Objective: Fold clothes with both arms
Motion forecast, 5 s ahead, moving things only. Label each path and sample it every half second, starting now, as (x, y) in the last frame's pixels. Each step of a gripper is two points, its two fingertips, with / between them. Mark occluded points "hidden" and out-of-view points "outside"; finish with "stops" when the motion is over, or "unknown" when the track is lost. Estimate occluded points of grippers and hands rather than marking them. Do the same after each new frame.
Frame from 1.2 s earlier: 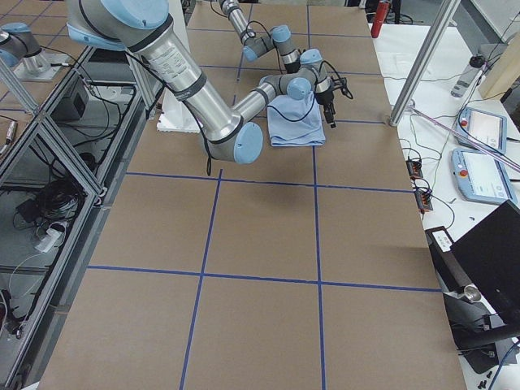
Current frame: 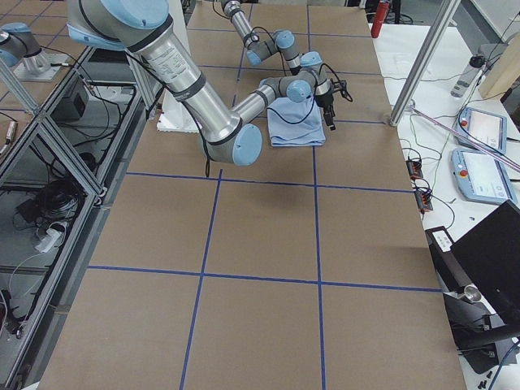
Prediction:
robot's left gripper: (309, 88)/(309, 98) (311, 89)/(310, 98) (320, 84)/(320, 95) (323, 81)/(324, 91) (315, 68)/(314, 77) (312, 26)/(308, 36) outside/(298, 8) outside outside stops
robot's right gripper: (333, 118)/(333, 130) (333, 118)/(333, 130) (333, 119)/(334, 131) (333, 119)/(333, 131) (336, 126)/(337, 141) (345, 161)/(351, 179) (320, 221)/(324, 246) (295, 247)/(295, 275) (287, 255)/(286, 283) (283, 258)/(283, 286) (281, 258)/(281, 286)

